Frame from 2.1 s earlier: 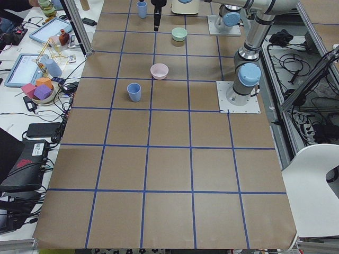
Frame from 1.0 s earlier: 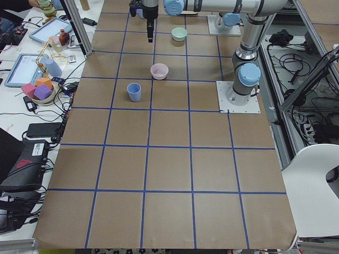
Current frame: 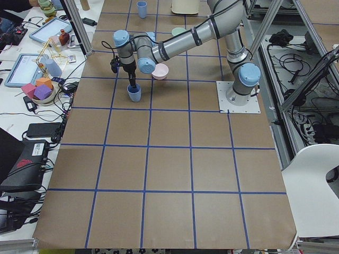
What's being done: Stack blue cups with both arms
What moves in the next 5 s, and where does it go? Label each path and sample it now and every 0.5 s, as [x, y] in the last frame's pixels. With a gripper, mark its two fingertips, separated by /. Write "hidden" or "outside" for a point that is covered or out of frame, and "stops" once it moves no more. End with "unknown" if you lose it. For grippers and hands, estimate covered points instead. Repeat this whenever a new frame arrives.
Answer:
blue cup: [135, 93] [136, 92] [137, 72] [138, 50] [141, 48] [143, 47] stops
robot's left gripper: [135, 87]/[134, 77] [137, 86]/[137, 83] [132, 72]/[132, 72] [138, 44]/[138, 43] [145, 41]/[145, 41] [145, 42]/[145, 41] [147, 39]/[146, 35] [146, 34]/[146, 25] [150, 26]/[150, 16] [155, 33]/[154, 22] [156, 33]/[156, 22]

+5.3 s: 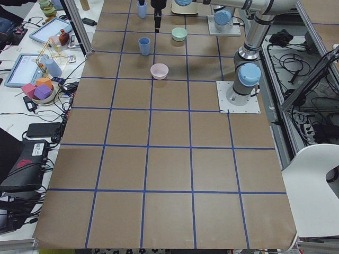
blue cup: [142, 10] [142, 10] [142, 10] [140, 11] [139, 13] [140, 20] [144, 29] [144, 32] [144, 33] [144, 36] [144, 39]
robot's right gripper: outside [142, 4]/outside [143, 6]/[144, 4] [142, 3]/[142, 2] [139, 4]/[139, 4] [141, 18]/[141, 17] [145, 26]/[146, 26] [146, 28]/[146, 27] [145, 28]/[145, 27] [145, 31]/[146, 30] [142, 28]/[143, 24]

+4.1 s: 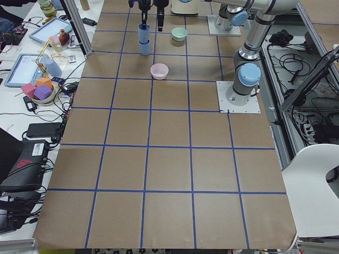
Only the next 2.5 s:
blue cup: [144, 33] [144, 36] [144, 40] stops
robot's right gripper: [145, 29]/[145, 28] [145, 32]/[146, 30] [139, 22]/[141, 16] outside outside outside

